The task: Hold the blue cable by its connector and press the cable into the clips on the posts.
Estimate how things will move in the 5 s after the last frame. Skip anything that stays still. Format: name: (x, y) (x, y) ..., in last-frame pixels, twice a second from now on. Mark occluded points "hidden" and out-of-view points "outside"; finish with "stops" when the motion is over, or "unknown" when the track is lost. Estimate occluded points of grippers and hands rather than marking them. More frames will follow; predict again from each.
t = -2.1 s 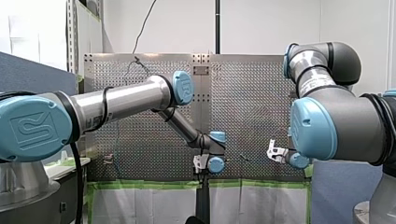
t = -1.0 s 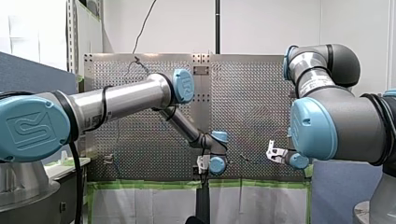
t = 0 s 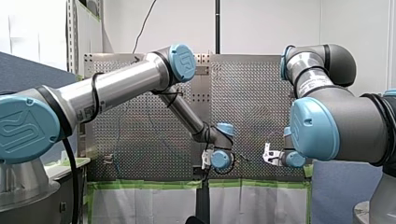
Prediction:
robot's left gripper: (231, 159) (233, 175) (234, 171) (239, 160) (240, 162) (242, 162) (243, 160) (244, 159) (242, 162) (240, 164) (238, 164)

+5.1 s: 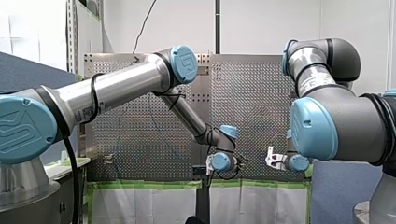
blue cable: (189, 155) (187, 161) (185, 169) (183, 176) (182, 178) stops
robot's left gripper: (237, 165) (234, 162) (230, 158) (232, 156) (235, 147) (231, 149) (229, 149) (220, 161) (219, 159) (217, 162) (214, 165)
robot's right gripper: (280, 164) (277, 163) (280, 169) (279, 171) (277, 170) (275, 170) stops

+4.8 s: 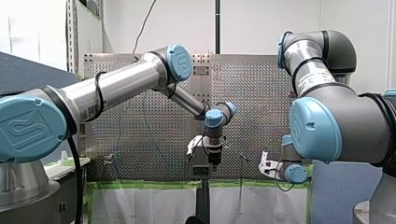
robot's left gripper: (215, 165) (216, 165) (219, 164) (212, 175) (217, 180) (216, 187) (214, 202) (211, 209) (209, 208) (208, 206) (213, 193)

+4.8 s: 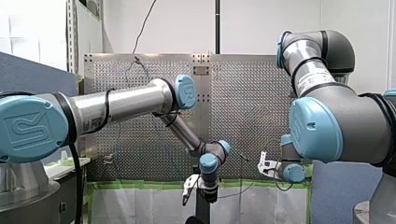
blue cable: (183, 178) (183, 175) (184, 170) (186, 166) (187, 164) (187, 164) (187, 163) (187, 162) (188, 161) stops
robot's left gripper: (212, 200) (220, 180) (225, 162) (226, 171) (228, 170) (229, 165) (230, 160) (231, 158) (231, 156) (230, 158) (228, 155)
robot's right gripper: (272, 169) (277, 167) (282, 166) (285, 164) (287, 161) (287, 158) stops

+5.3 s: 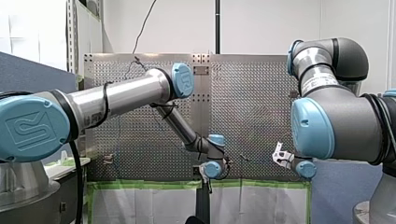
robot's left gripper: (227, 161) (226, 161) (225, 157) (223, 158) (225, 160) (234, 162) (244, 158) (245, 162) (244, 164) (243, 166) (246, 163)
robot's right gripper: (285, 157) (286, 154) (291, 153) (292, 152) (289, 152) (288, 153) (287, 153) stops

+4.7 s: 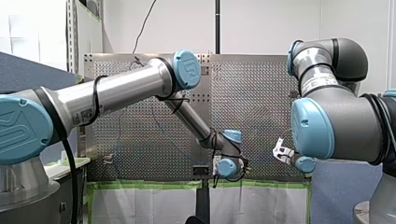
robot's left gripper: (245, 164) (246, 163) (245, 163) (245, 163) (244, 164) (239, 157) (236, 146) (230, 144) (223, 137) (220, 130) (217, 120)

